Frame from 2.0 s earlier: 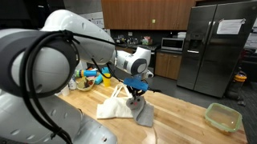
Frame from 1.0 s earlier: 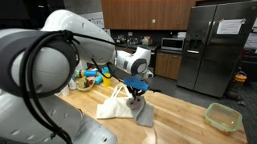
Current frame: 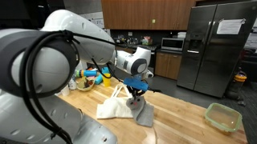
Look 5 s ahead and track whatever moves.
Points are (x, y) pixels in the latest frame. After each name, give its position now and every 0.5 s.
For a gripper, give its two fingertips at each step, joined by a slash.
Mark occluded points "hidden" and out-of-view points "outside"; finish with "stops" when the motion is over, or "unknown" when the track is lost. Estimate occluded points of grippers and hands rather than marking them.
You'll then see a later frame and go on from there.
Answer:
gray sock puppet: (141, 111) (141, 110) (145, 109) (153, 113) (163, 118) (168, 120) (168, 116) (161, 112) (153, 108) (145, 107) (143, 111)
gripper: (134, 99)/(134, 99) (135, 96)/(134, 95) (147, 96)/(147, 96) (162, 106)/(162, 106) (176, 117)/(175, 116) (185, 120)/(185, 119) (174, 107)/(174, 106) (157, 101)/(157, 100) (144, 96)/(144, 96) (133, 93)/(133, 93) (134, 98)/(134, 98)

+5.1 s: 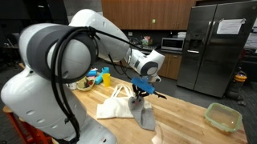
gray sock puppet: (142, 113) (144, 114) (148, 116) (152, 116) (152, 114) (149, 110) (147, 109) (147, 110) (146, 112) (142, 112) (136, 107)
gripper: (136, 99)/(136, 99) (145, 102)/(145, 102) (153, 107)/(153, 107) (162, 110)/(161, 110) (159, 101)/(159, 101) (150, 94)/(150, 94) (145, 92)/(144, 92) (146, 95)/(146, 95) (139, 100)/(139, 100) (129, 103)/(128, 103) (121, 100)/(120, 100)

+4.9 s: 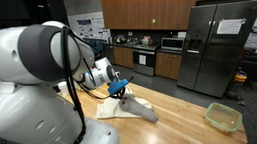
gripper: (122, 100)/(121, 100) (119, 100)/(119, 100) (119, 100)/(119, 100) (119, 100)/(119, 100) (119, 100)/(119, 100) (119, 100)/(119, 100) (119, 100)/(119, 100) (119, 100)/(119, 100) (119, 100)/(119, 100) (120, 100)/(119, 100) (128, 101)/(127, 102)

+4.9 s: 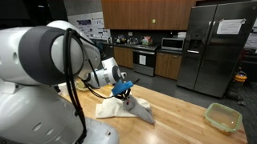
gray sock puppet: (138, 109) (143, 114) (149, 118) hidden hidden (152, 136) (147, 124) (138, 112) (129, 101) (113, 91) (94, 81)
gripper: (125, 101)/(125, 101) (137, 104)/(136, 104) (152, 114)/(152, 114) (166, 131)/(165, 130) outside outside (154, 115)/(154, 115) (136, 100)/(136, 100) (122, 86)/(122, 86) (108, 73)/(108, 73) (91, 63)/(91, 63)

